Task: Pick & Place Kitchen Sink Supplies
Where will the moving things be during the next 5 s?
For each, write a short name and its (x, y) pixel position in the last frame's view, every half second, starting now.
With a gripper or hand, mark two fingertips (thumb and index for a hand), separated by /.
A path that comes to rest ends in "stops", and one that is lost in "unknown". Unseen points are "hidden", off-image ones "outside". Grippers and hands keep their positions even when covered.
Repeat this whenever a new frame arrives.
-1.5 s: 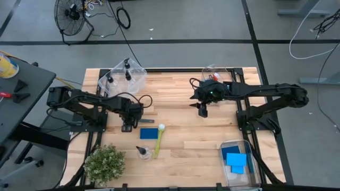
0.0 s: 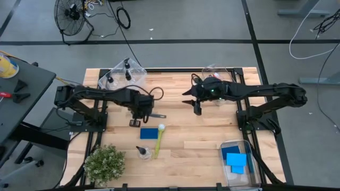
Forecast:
gray dish brush: (151, 115) (162, 98) (174, 82) (183, 77) (187, 78) (188, 77) (188, 76) (188, 76) (188, 77) (188, 78) (198, 78)
robot's left gripper: (143, 113)/(142, 115) (158, 90)/(158, 92) (172, 81)/(171, 83) (182, 85)/(182, 87) (185, 88)/(185, 90) (184, 82)/(184, 84) (184, 82)/(184, 84) (184, 81)/(184, 83) (184, 75)/(184, 83) (173, 61)/(174, 69) (170, 57)/(171, 65)
robot's right gripper: (182, 102)/(183, 95) (184, 85)/(185, 77) (190, 79)/(190, 71) (188, 78)/(189, 68) (184, 81)/(185, 71) (184, 76)/(186, 69) (185, 73)/(186, 70) (185, 73)/(186, 70) (185, 73)/(186, 71) (185, 74)/(186, 71) (191, 75)/(193, 73)

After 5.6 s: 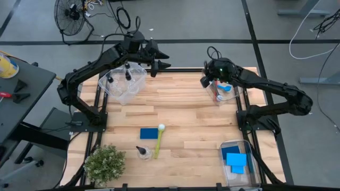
gray dish brush: hidden hidden hidden (226, 74) (227, 77) (227, 78) (225, 82) (223, 87) (220, 92) stops
human hand: outside outside outside outside outside (268, 184)/(253, 180) (270, 184)/(256, 181) (273, 183)/(260, 183) (276, 182)/(265, 186) outside outside
robot's left gripper: (169, 58)/(170, 66) (168, 58)/(170, 65) (168, 57)/(170, 64) (168, 56)/(170, 64) (168, 57)/(170, 65) (168, 57)/(170, 65) (168, 57)/(171, 65) (168, 57)/(171, 65) (168, 57)/(171, 65) (168, 58)/(170, 66) (167, 67)/(168, 75)
robot's right gripper: (203, 71)/(205, 70) (207, 66)/(209, 63) (214, 69)/(215, 67) (219, 76)/(218, 74) (225, 82)/(223, 80) (227, 83)/(224, 82) (226, 81)/(223, 79) (223, 82)/(220, 80) (222, 76)/(220, 74) (209, 76)/(208, 72) (192, 82)/(192, 78)

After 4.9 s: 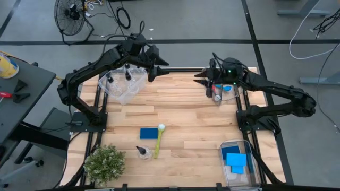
robot's left gripper: (168, 65)/(169, 73) (161, 77)/(161, 82) (154, 87)/(154, 89) (149, 93)/(149, 93) (146, 99)/(146, 99) (147, 111)/(147, 112) (147, 117)/(147, 117) (151, 113)/(150, 116) (161, 114)/(160, 122) (162, 119)/(162, 124) (163, 117)/(163, 122)
robot's right gripper: (194, 80)/(195, 76) (184, 94)/(184, 90) (180, 99)/(180, 96) (179, 98)/(179, 95) (176, 96)/(176, 92) (175, 97)/(175, 93) (174, 107)/(174, 103) (174, 102)/(174, 99) (177, 105)/(177, 101) (177, 105)/(177, 101) (177, 114)/(176, 110)

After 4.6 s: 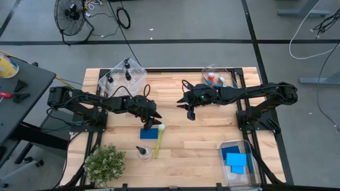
blue sponge: (149, 133) (149, 133) (149, 133) (149, 133) (149, 133) (149, 133) (149, 133) (149, 133) (149, 133) (149, 131) (152, 124)
robot's left gripper: (162, 118)/(162, 124) (164, 116)/(164, 121) (166, 116)/(165, 120) (156, 123)/(156, 127) (145, 129)/(145, 133) (141, 125)/(141, 130) (145, 127)/(144, 131) (143, 127)/(143, 131) (143, 130)/(143, 132) (144, 131)/(144, 131) (145, 121)/(145, 121)
robot's right gripper: (177, 106)/(177, 103) (177, 114)/(176, 109) (178, 115)/(175, 107) (178, 112)/(176, 104) (178, 107)/(177, 99) (178, 105)/(177, 97) (178, 105)/(177, 97) (178, 105)/(177, 97) (178, 103)/(177, 95) (178, 103)/(177, 95) (175, 98)/(176, 89)

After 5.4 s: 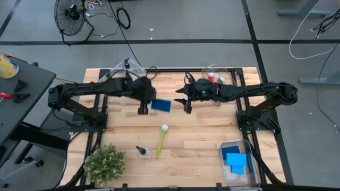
blue sponge: (161, 105) (161, 88) (164, 88) (168, 88) (171, 88) (171, 88) (171, 89) (173, 94) (179, 102) (197, 118) (216, 134)
robot's left gripper: (155, 100)/(155, 100) (154, 84)/(154, 84) (158, 81)/(158, 82) (163, 83)/(163, 84) (163, 83)/(163, 84) (163, 83)/(163, 84) (164, 84)/(164, 85) (165, 84)/(165, 87) (166, 76)/(167, 87) (166, 65)/(168, 78) (167, 69)/(168, 82)
robot's right gripper: (174, 100)/(176, 92) (173, 94)/(176, 88) (173, 87)/(175, 83) (171, 89)/(173, 85) (171, 89)/(173, 85) (171, 88)/(172, 86) (172, 89)/(172, 89) (172, 91)/(172, 91) (178, 99)/(178, 99) (191, 110)/(191, 110) (216, 131)/(216, 131)

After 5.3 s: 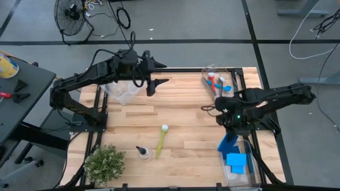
blue sponge: (227, 143) (236, 155) (244, 167) (239, 168) (236, 168) (234, 175) stops
robot's left gripper: (166, 67)/(168, 80) (166, 67)/(168, 79) (166, 67)/(168, 79) (166, 67)/(168, 79) (166, 67)/(168, 79) (166, 67)/(168, 79) (166, 67)/(168, 79) (166, 66)/(168, 79) (166, 72)/(170, 83) (162, 92)/(167, 99) (163, 115)/(170, 122)
robot's right gripper: (227, 141)/(227, 141) (240, 151)/(239, 151) (244, 166)/(244, 166) (241, 169)/(239, 168) (245, 172)/(242, 166) (247, 170)/(244, 162) (241, 161)/(240, 154) (218, 144)/(217, 137) (204, 120)/(204, 111) (204, 115)/(204, 107) (203, 109)/(204, 100)

